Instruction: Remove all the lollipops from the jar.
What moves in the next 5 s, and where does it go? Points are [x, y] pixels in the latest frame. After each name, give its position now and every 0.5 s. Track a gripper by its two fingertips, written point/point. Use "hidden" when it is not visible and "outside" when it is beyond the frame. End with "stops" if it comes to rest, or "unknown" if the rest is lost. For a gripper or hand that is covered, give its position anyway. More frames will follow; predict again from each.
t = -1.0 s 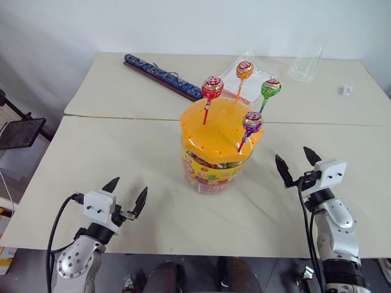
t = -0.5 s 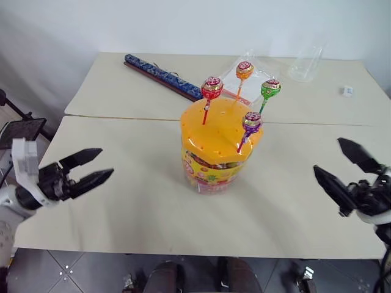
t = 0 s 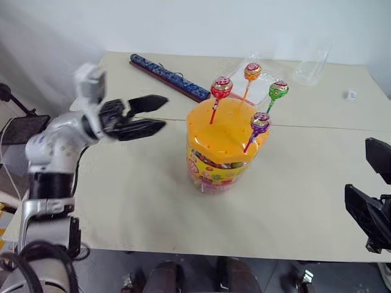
red lollipop: [219, 96] [218, 96] [192, 36] [126, 126] [99, 187] [104, 186] [103, 184] [103, 184] hidden [101, 186] [104, 184]
green lollipop: [276, 96] [275, 95] [272, 96] [279, 98] [277, 97] [272, 95] [270, 94] [318, 67] [332, 190] [311, 186] [294, 198]
purple lollipop: [258, 129] [257, 129] [249, 128] [259, 131] [259, 130] [254, 128] [252, 128] [250, 131] [246, 131] [243, 130] [240, 134]
orange lollipop: [250, 79] [249, 78] [247, 78] [256, 80] [254, 79] [250, 78] [248, 78] [247, 78] [245, 78] [242, 78] [254, 81]
left gripper: [169, 100]/[166, 123] [213, 96]/[210, 118] [195, 28]/[193, 35] [129, 126]/[130, 129] [100, 170]/[102, 177] [106, 110]/[111, 131] [141, 114]/[144, 134] [149, 119]/[150, 143] [162, 153]/[159, 184] [153, 137]/[154, 165] [148, 133]/[150, 156]
right gripper: [346, 185]/[367, 139] [332, 181]/[359, 146] [345, 161]/[365, 128] [303, 213]/[305, 163] [280, 202]/[283, 158] [285, 118]/[305, 96] [258, 115]/[268, 101] [304, 79]/[307, 76] [333, 195]/[335, 192] [296, 178]/[302, 162] [232, 170]/[238, 144]

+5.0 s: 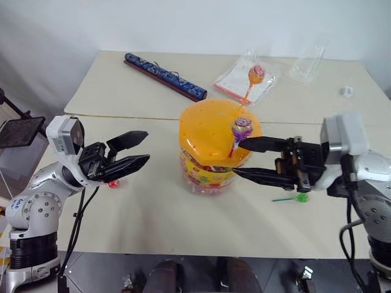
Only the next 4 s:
green lollipop: [294, 198] [294, 198] [294, 198] [293, 197] [289, 195] [294, 198] [292, 196] [292, 196] [287, 193]
purple lollipop: [240, 134] [239, 135] [273, 133] [325, 156] [322, 184] [328, 193] [326, 187] [326, 187] [321, 186]
orange lollipop: [254, 81] [250, 81] [251, 81] [247, 80] [240, 79] [251, 80] [249, 80] [332, 121] [327, 175]
left gripper: [148, 133]/[150, 156] [150, 131]/[152, 156] [153, 135]/[153, 164] [150, 139]/[150, 170] [132, 129]/[135, 153] [125, 123]/[131, 143] [131, 120]/[136, 141] [152, 142]/[152, 173] [159, 150]/[157, 183]
right gripper: [232, 170]/[238, 144] [230, 156]/[236, 145] [268, 148]/[271, 144] [316, 150]/[320, 143] [294, 138]/[303, 119] [257, 104]/[264, 88] [235, 90]/[237, 85] [322, 126]/[324, 124] [327, 188]/[334, 177]

